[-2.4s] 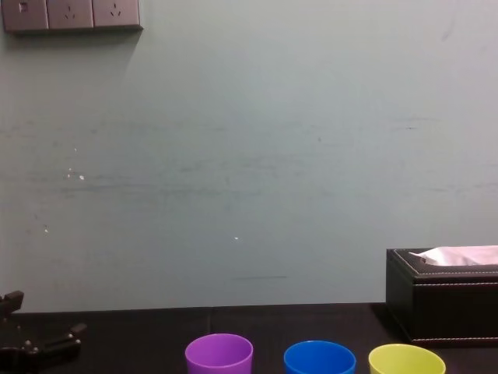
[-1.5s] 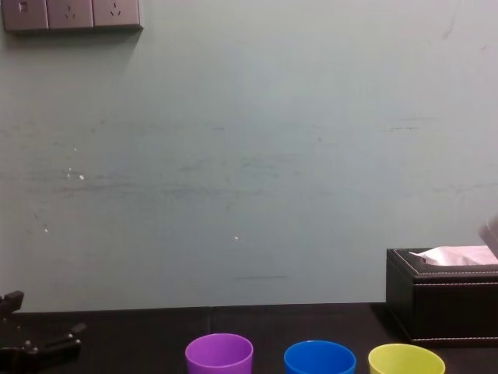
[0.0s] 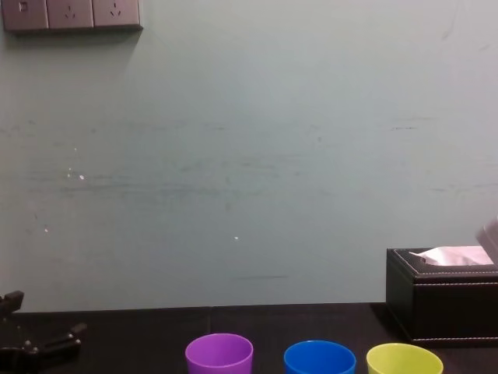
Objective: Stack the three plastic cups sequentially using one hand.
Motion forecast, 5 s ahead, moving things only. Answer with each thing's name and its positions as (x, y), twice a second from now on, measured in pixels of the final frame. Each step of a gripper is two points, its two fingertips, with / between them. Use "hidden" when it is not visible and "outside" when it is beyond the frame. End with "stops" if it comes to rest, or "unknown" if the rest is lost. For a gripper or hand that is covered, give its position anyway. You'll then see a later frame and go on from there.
yellow-green plastic cup: (405, 361) (405, 361) (406, 361) (407, 360) (408, 354) (410, 326) (374, 264) (295, 252) (233, 259) (215, 275) (213, 290)
right gripper: outside outside outside outside outside (374, 347)/(412, 330) (336, 277)/(373, 264) (258, 265)/(294, 253) (197, 275)/(232, 262) (179, 291)/(213, 277) (179, 306)/(213, 291)

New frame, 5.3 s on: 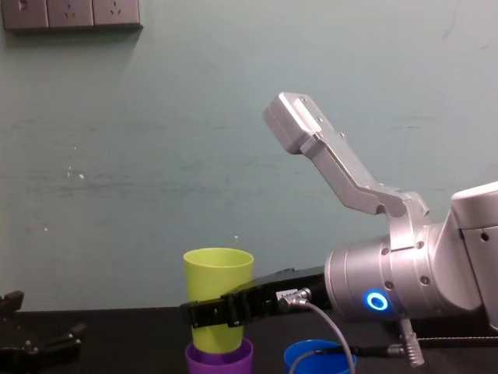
yellow-green plastic cup: (218, 298) (217, 307) (218, 316) (218, 330) (219, 343) (219, 350) stops
right gripper: (184, 314)/(218, 298) (186, 324)/(217, 307) (185, 329)/(220, 310) (183, 334)/(225, 309) (181, 339)/(231, 308) (179, 339)/(235, 305) (186, 303)/(246, 274) (243, 279)/(304, 252) (335, 368)/(400, 341) outside outside

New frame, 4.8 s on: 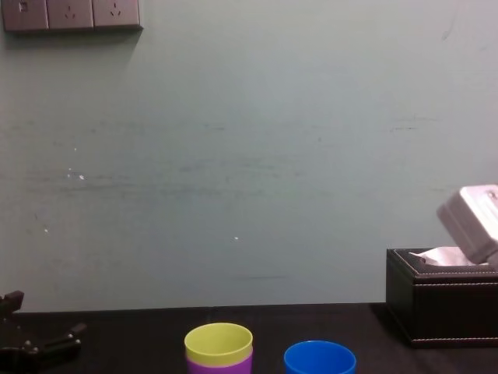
blue plastic cup: (320, 359) (320, 359) (320, 359) (320, 359) (320, 359) (320, 359) (320, 359) (321, 359) (321, 347) (309, 300) (270, 268)
right gripper: outside outside outside outside outside outside outside outside (296, 372)/(323, 359) (284, 324)/(311, 309) (245, 283)/(271, 269)

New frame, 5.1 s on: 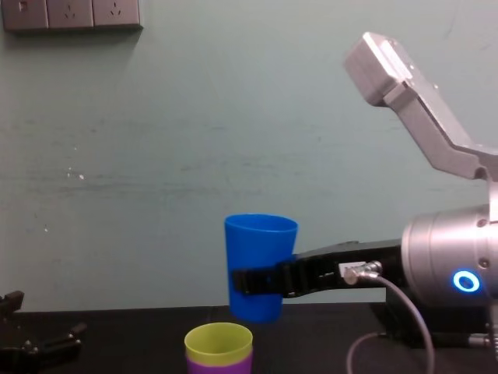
blue plastic cup: (259, 266) (229, 264) (227, 278) (227, 286) (223, 285) (219, 283) (217, 289) (216, 298) (216, 305) (218, 329) (218, 344)
right gripper: (235, 281)/(260, 266) (203, 280)/(228, 265) (202, 295)/(227, 279) (203, 305)/(227, 288) (199, 304)/(223, 287) (196, 301)/(219, 285) (195, 308)/(218, 291) (193, 318)/(216, 300) (194, 326)/(217, 307) (190, 329)/(234, 303) (187, 330)/(246, 297)

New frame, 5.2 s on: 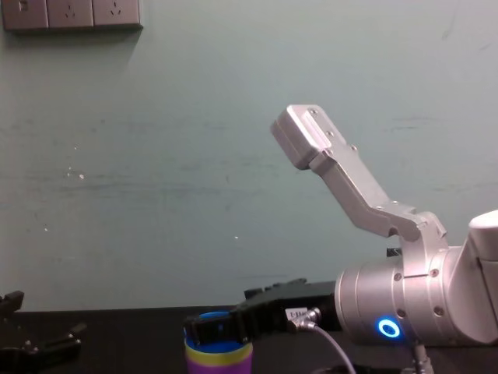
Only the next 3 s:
right gripper: (187, 330)/(247, 297) (247, 256)/(309, 238) (326, 309)/(394, 288) (343, 352)/(413, 333) (345, 358)/(415, 340) stops

